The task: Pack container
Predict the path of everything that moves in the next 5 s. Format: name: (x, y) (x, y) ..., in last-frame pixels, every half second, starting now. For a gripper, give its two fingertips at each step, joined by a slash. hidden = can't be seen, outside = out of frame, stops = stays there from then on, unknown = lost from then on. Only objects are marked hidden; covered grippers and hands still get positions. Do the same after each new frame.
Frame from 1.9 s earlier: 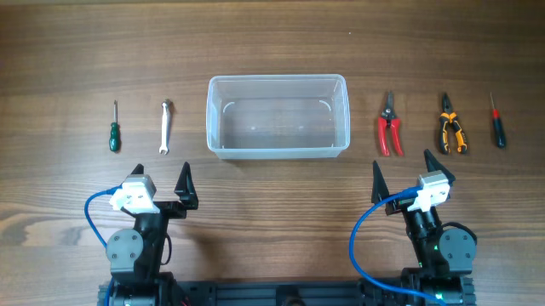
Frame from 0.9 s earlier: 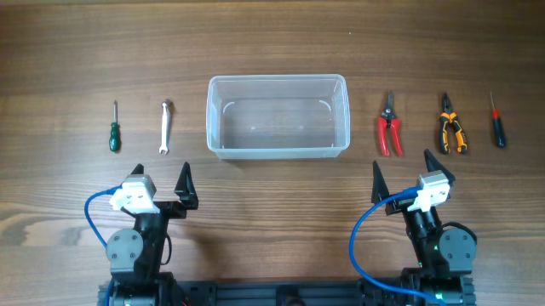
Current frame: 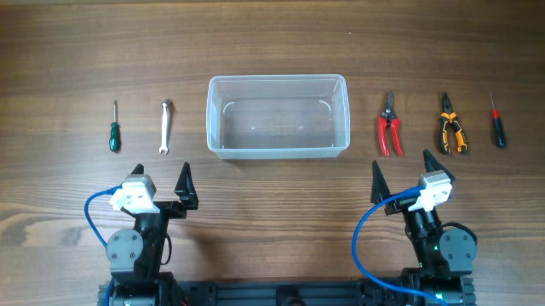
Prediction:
robot's right gripper: (375, 162)/(421, 152) (381, 160)/(428, 148) (402, 137)/(451, 121) (442, 106)/(491, 104) (505, 89)/outside (490, 109)/(535, 110) (494, 105)/(539, 106) (500, 96)/outside (490, 110)/(532, 112) (480, 122)/(521, 126) (477, 129)/(516, 133)

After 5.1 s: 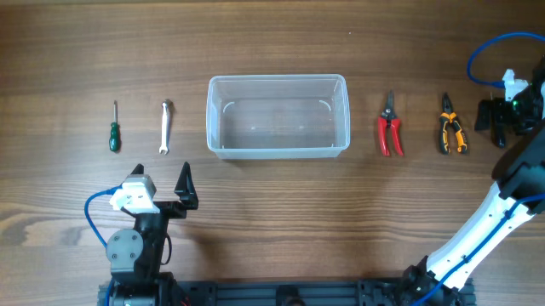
red and black screwdriver: (498, 122) (498, 122) (498, 122) (498, 122) (498, 122) (501, 113) (505, 103) (427, 79) (316, 60) (285, 97) (273, 119)
robot's right gripper: (476, 129)/(516, 133) (477, 130)/(516, 132) (476, 131)/(515, 133) (475, 131)/(513, 134) (486, 128)/(506, 129) (492, 128)/(499, 129) (497, 126)/(501, 126) (462, 39)/(466, 39) (308, 79)/(310, 76) (278, 114)/(279, 111) (277, 127)/(278, 124)

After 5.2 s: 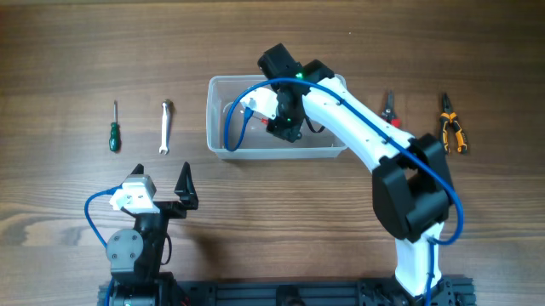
red and black screwdriver: (273, 124) (285, 128) stops
robot's right gripper: (279, 130)/(280, 127) (291, 131)/(297, 122) (279, 106)/(301, 74) (373, 40)/(425, 17) (474, 78)/(531, 75) (477, 86)/(527, 79) (461, 113)/(501, 106) (464, 123)/(503, 120) (457, 127)/(496, 124) (451, 127)/(488, 122) (450, 128)/(487, 123)

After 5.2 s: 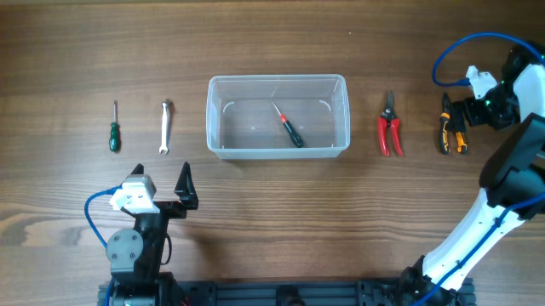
orange and black pliers: (452, 125) (450, 126) (448, 127) (449, 115) (451, 100) (439, 87) (370, 83) (300, 79) (286, 84) (285, 90) (284, 97)
robot's right gripper: (450, 129)/(486, 123) (446, 133)/(482, 128) (448, 133)/(481, 128) (459, 131)/(466, 130) (461, 130)/(463, 130) (453, 67)/(455, 67) (323, 54)/(323, 52) (294, 72)/(294, 69) (283, 85)/(283, 84) (281, 92)/(281, 90) (285, 90)/(285, 88)

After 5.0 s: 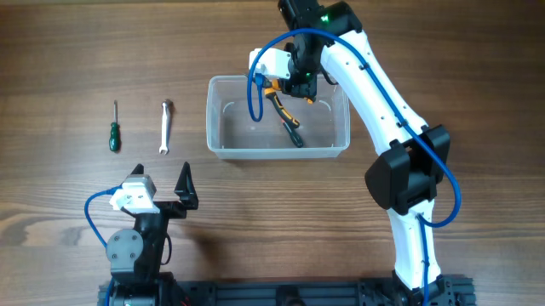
orange and black pliers: (284, 97) (286, 103) (284, 111) (279, 119) stops
robot's right gripper: (285, 90)/(285, 88) (287, 95)/(287, 94) (283, 103)/(283, 102) (278, 106)/(279, 101) (268, 89)/(270, 82) (327, 56)/(364, 24) (411, 74)/(461, 68) (390, 107)/(431, 104) (399, 121)/(438, 116) (398, 128)/(434, 120) (394, 131)/(430, 126)

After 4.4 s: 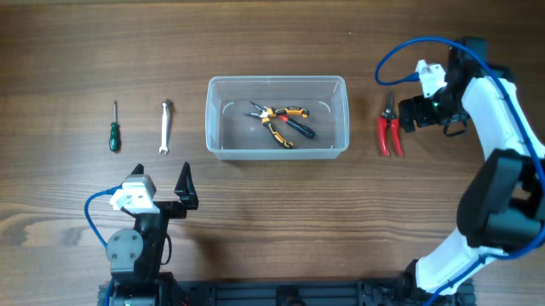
robot's right gripper: (400, 124)/(437, 116) (395, 129)/(431, 124) (393, 133)/(428, 128) (388, 132)/(423, 127) (387, 131)/(422, 125) (387, 129)/(422, 124) (386, 133)/(421, 128) (386, 133)/(421, 128) (388, 134)/(424, 129) (387, 136)/(423, 130) (392, 135)/(414, 131)

